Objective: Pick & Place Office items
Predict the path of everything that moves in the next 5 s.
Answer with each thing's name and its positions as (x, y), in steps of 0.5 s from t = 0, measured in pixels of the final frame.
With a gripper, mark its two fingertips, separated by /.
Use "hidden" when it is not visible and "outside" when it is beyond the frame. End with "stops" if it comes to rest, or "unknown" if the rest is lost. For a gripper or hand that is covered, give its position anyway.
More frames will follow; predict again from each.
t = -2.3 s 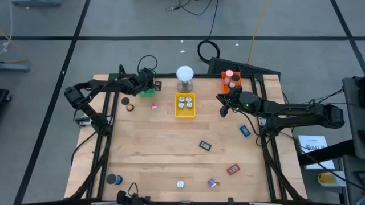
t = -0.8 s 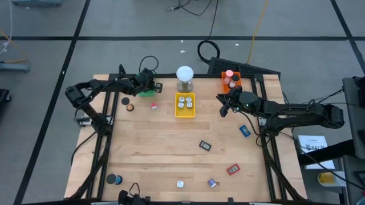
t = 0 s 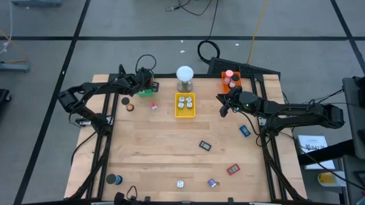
small purple and white bottle: (180, 184) (180, 184) (180, 184) (180, 184) (180, 184) (180, 184) (180, 184) (180, 184) (181, 183) (182, 180) (181, 171)
robot's left gripper: (149, 81)/(149, 81) (152, 81)/(152, 81) (147, 81)/(148, 82) (145, 79)/(145, 80) (163, 94)/(163, 94) (169, 120)/(169, 120) (170, 138)/(170, 139) (180, 170)/(178, 174) (182, 176)/(179, 188) (185, 179)/(184, 185) (189, 158)/(189, 159)
robot's right gripper: (216, 96)/(217, 95) (216, 96)/(217, 95) (216, 96)/(217, 95) (216, 96)/(217, 95) (216, 96)/(217, 95) (215, 94)/(217, 93) (208, 123)/(208, 123) (207, 134)/(207, 134) stops

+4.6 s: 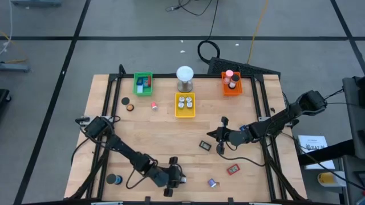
small purple and white bottle: (182, 180) (181, 169) (181, 169) (182, 168) (186, 164) (190, 163) (192, 163) (194, 163) stops
robot's left gripper: (186, 177)/(185, 182) (190, 152)/(190, 152) (181, 161)/(179, 169) (185, 163)/(182, 171) (188, 161)/(186, 166) (192, 161)/(190, 166) (195, 159)/(194, 164) (197, 161)/(196, 167) (198, 157)/(197, 163) stops
robot's right gripper: (207, 134)/(207, 134) (207, 134)/(207, 134) (207, 135)/(207, 134) (207, 136)/(207, 136) (203, 149)/(203, 145) (193, 165)/(193, 157) (195, 166)/(196, 157) (195, 165)/(195, 157) (197, 160)/(198, 154) (198, 166)/(200, 158) (197, 165)/(197, 161)

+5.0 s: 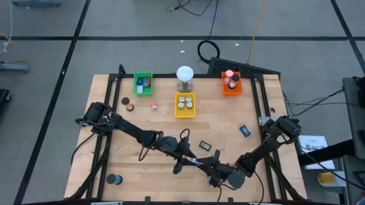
small purple and white bottle: (195, 161) (194, 161) (192, 158) (190, 157) (189, 155) (186, 150) (176, 123) hidden hidden hidden hidden
robot's left gripper: (197, 158)/(196, 164) (196, 157)/(194, 167) (189, 151)/(187, 160) (190, 150)/(188, 159) (189, 152)/(188, 158) (189, 150)/(188, 155) (172, 117)/(174, 121) (178, 107)/(179, 112) stops
robot's right gripper: (197, 165)/(197, 161) (196, 163)/(196, 159) (192, 161)/(193, 157) (190, 159)/(191, 155) (188, 157)/(189, 153) (188, 154)/(190, 147) (198, 141)/(200, 139) (199, 141)/(199, 140) (199, 140)/(199, 140) (208, 130)/(208, 130) (202, 130)/(202, 130)

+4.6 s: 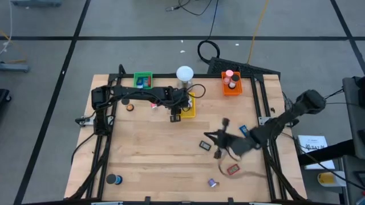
robot's left gripper: (180, 105)/(180, 110) (180, 106)/(180, 110) (179, 106)/(179, 111) (179, 106)/(179, 110) (180, 107)/(180, 112) (178, 105)/(178, 110) (177, 99)/(177, 107) (174, 106)/(174, 109) (170, 112)/(170, 112) (168, 112)/(168, 113) (166, 112)/(166, 112)
robot's right gripper: (204, 133)/(204, 133) (203, 128)/(203, 128) (203, 125)/(203, 125) (203, 125)/(203, 125) (203, 125)/(203, 125) (203, 125)/(203, 125) (203, 125)/(203, 125) (205, 124)/(205, 124) (202, 105)/(202, 105) (196, 98)/(196, 98) (196, 97)/(196, 97)

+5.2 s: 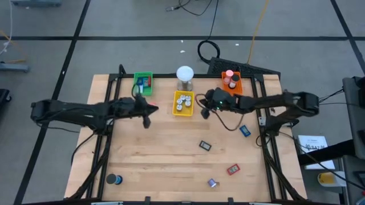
hourglass with black caps and orange sand: hidden hidden (128, 104) (128, 104) (128, 104) (133, 106) (156, 114) hidden hidden hidden hidden
robot's left gripper: (159, 107)/(159, 108) (125, 104)/(127, 106) (120, 97)/(130, 103) (122, 95)/(131, 101) (123, 99)/(130, 103) (125, 100)/(131, 104) (156, 110)/(160, 117) (188, 119)/(188, 127) (188, 118)/(188, 127) (189, 118)/(189, 129) (185, 114)/(184, 124)
robot's right gripper: (199, 100)/(199, 100) (202, 110)/(202, 110) (201, 110)/(201, 110) (201, 110)/(201, 110) (201, 110)/(201, 110) (201, 110)/(201, 110) (211, 112)/(211, 112) (214, 111)/(214, 111) stops

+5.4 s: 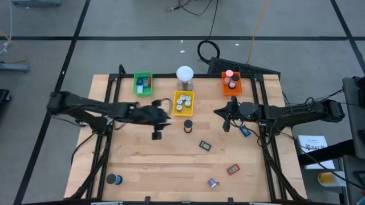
robot's left gripper: (172, 118)/(172, 123) (156, 111)/(156, 113) (155, 109)/(155, 110) stops
robot's right gripper: (214, 111)/(214, 111) (213, 109)/(213, 109) (211, 111)/(211, 111) (210, 109)/(210, 109) (202, 112)/(202, 112) (202, 114)/(202, 113) (193, 125)/(197, 115) (188, 126)/(193, 114) (184, 128)/(189, 116) (186, 127)/(189, 118) (195, 117)/(198, 110)

